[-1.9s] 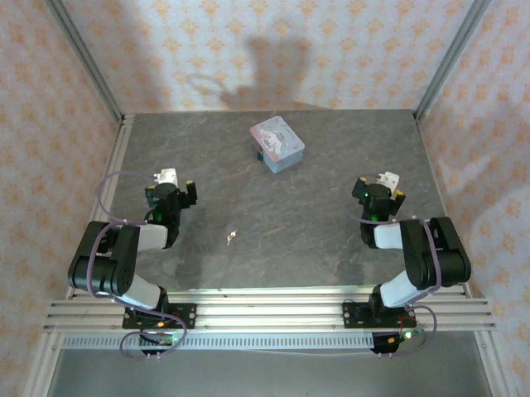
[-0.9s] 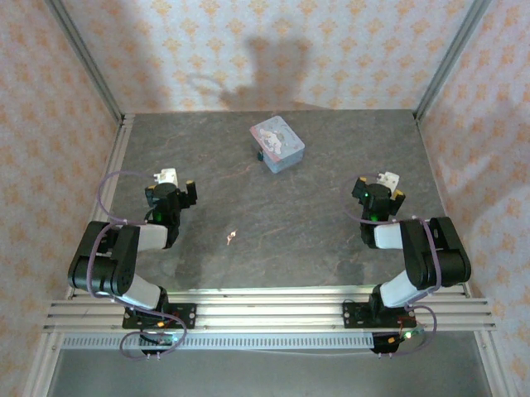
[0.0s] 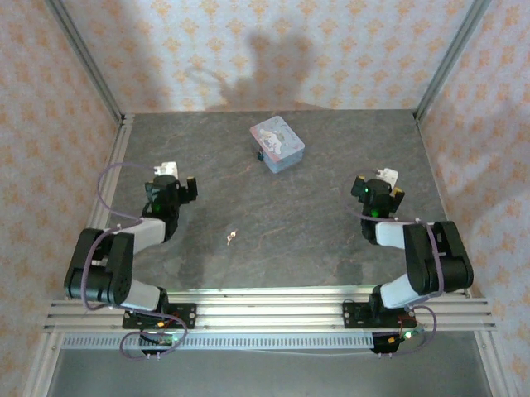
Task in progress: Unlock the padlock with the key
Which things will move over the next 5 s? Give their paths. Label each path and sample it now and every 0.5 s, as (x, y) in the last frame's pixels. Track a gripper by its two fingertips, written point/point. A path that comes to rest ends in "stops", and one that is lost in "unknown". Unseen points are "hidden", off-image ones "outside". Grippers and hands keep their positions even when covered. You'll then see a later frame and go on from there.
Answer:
blue cartoon tin box: (277, 144) (277, 144) (277, 144) (277, 146) (281, 163) (285, 172) stops
small blue padlock: (260, 156) (260, 156) (260, 156) (258, 157) (274, 180) (285, 192) stops
robot's left gripper: (158, 182)/(188, 179) (183, 136)/(212, 132) (234, 126)/(255, 124) (250, 130)/(266, 127) (251, 164)/(263, 162) (248, 187)/(262, 187) (208, 209)/(225, 206) (206, 239)/(220, 238) (225, 228)/(234, 232) stops
robot's right gripper: (365, 179)/(393, 189) (342, 130)/(366, 141) (291, 119)/(311, 125) (283, 135)/(300, 138) (283, 142)/(303, 144) (308, 163)/(329, 170) (313, 189)/(333, 196) (282, 212)/(300, 217) (278, 215)/(296, 219) (286, 218)/(305, 222) (302, 226)/(321, 230)

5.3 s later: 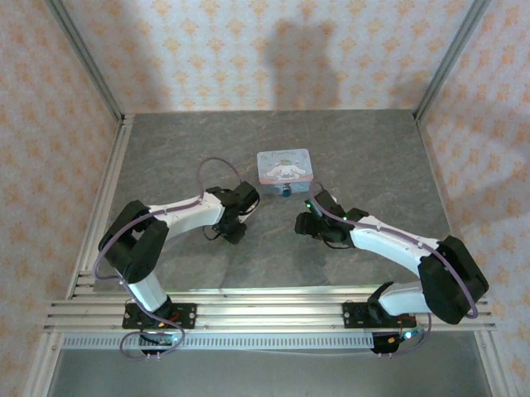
small silver key: hidden hidden hidden hidden (247, 240) (261, 230) (277, 219) (289, 216) (296, 215) (294, 217) (291, 220)
robot's left gripper: (228, 232)/(234, 236) (230, 235)/(233, 237) (234, 235)/(234, 235) (239, 235)/(239, 235) (248, 234)/(248, 234) (255, 228)/(255, 228) (282, 211)/(282, 211) (295, 210)/(295, 210) (296, 209)/(296, 209) (293, 213)/(293, 213) (291, 214)/(291, 214)
robot's right gripper: (301, 225)/(320, 229) (302, 225)/(321, 229) (304, 224)/(323, 228) (312, 223)/(329, 230) (310, 219)/(325, 228) (302, 220)/(312, 229) (294, 204)/(298, 214) (288, 201)/(291, 212) (287, 198)/(290, 211) (289, 203)/(290, 209) (290, 205)/(291, 205)

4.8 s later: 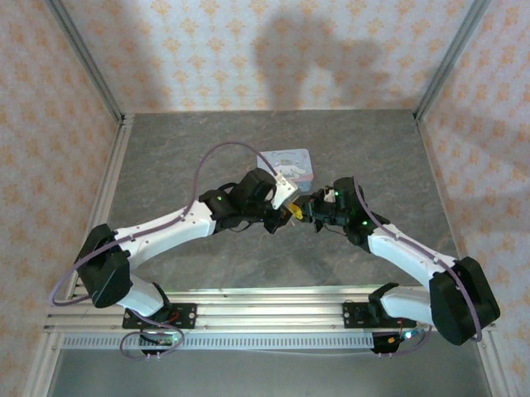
small silver key: (291, 220) hidden hidden hidden (291, 192) (291, 191) (294, 194) hidden hidden (278, 204) (278, 204)
robot's left gripper: (291, 215)/(291, 215) (285, 213)/(290, 217) (261, 208)/(276, 214) (257, 207)/(273, 213) (279, 199)/(287, 203) (292, 195)/(296, 197) (294, 195)/(294, 195) (275, 198)/(275, 198) (271, 204)/(271, 204) (276, 207)/(276, 207) (275, 206)/(275, 206)
robot's right gripper: (290, 205)/(290, 206) (294, 204)/(294, 204) (295, 190)/(296, 190) (283, 184)/(283, 184) (285, 181)/(286, 181) (287, 183)/(287, 183) (288, 181)/(288, 181) (297, 170)/(305, 172) (285, 194)/(288, 194) (279, 197)/(281, 197) (278, 197)/(278, 197)

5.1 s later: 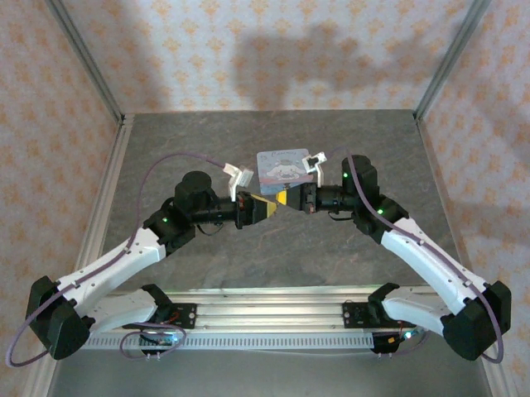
small silver key: (277, 204) (276, 204) (274, 203) (273, 201) (271, 199) (270, 199) (266, 210) (248, 265) (243, 270) hidden hidden
robot's left gripper: (273, 204)/(275, 206) (264, 194)/(270, 200) (269, 198)/(274, 202) (271, 201)/(274, 204) (269, 203)/(271, 206) (270, 204)/(270, 205) (268, 203)/(268, 203) (256, 205)/(257, 205) (242, 217)/(245, 218) (218, 246)/(228, 245) (244, 263)/(255, 268)
robot's right gripper: (278, 197)/(278, 197) (277, 196)/(278, 196) (273, 194)/(273, 194) (272, 192)/(272, 192) (272, 190)/(272, 190) (271, 191)/(271, 191) (271, 191)/(272, 190) (277, 187)/(281, 185) (287, 199)/(293, 199) (272, 246)/(279, 242) (301, 226)/(309, 224)

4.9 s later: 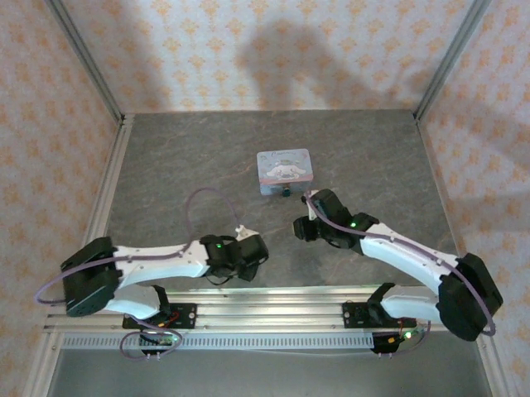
robot's left gripper: (239, 262)/(251, 266) (246, 264)/(254, 268) (251, 264)/(251, 264) (260, 214)/(260, 214) (266, 207)/(267, 207) (270, 207)/(270, 207) (272, 208)/(272, 208) (272, 210)/(273, 210) (268, 209)/(268, 209) (271, 214)/(271, 214) (272, 215)/(272, 215)
robot's right gripper: (296, 227)/(304, 225) (303, 225)/(312, 224) (307, 220)/(316, 220) (298, 218)/(307, 216) (276, 222)/(285, 214) (269, 222)/(276, 213) (269, 222)/(272, 216) (272, 220)/(273, 220) (273, 231)/(280, 218) (269, 231)/(276, 217) (269, 225)/(269, 225)

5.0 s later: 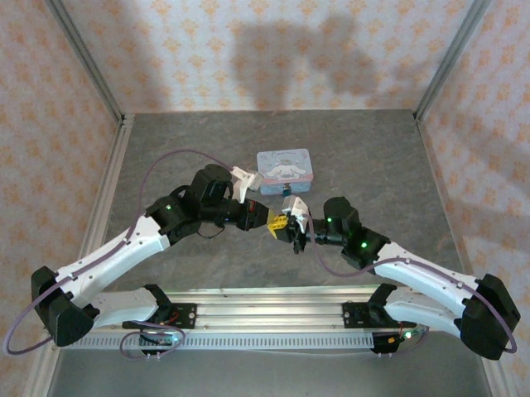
small silver key: hidden (268, 229) (271, 233) (268, 231) (260, 226) (257, 216) (266, 195) (268, 192) (267, 196) (263, 198) (258, 194)
robot's left gripper: (272, 215)/(272, 215) (261, 215)/(271, 219) (258, 219)/(264, 233) (277, 230)/(279, 239) (277, 231)/(278, 231) (252, 209)/(252, 209) (262, 192)/(262, 192) (265, 188)/(265, 188) (264, 190)/(264, 190) (259, 195)/(259, 195) (253, 192)/(253, 192)
robot's right gripper: (269, 226)/(269, 225) (271, 226)/(271, 226) (276, 237)/(276, 237) (276, 241)/(276, 240) (276, 240)/(278, 234) (291, 196)/(305, 190) (282, 178)/(289, 180) (270, 187)/(273, 188) (269, 189)/(269, 189) (270, 198)/(274, 196) (273, 195)/(278, 194)

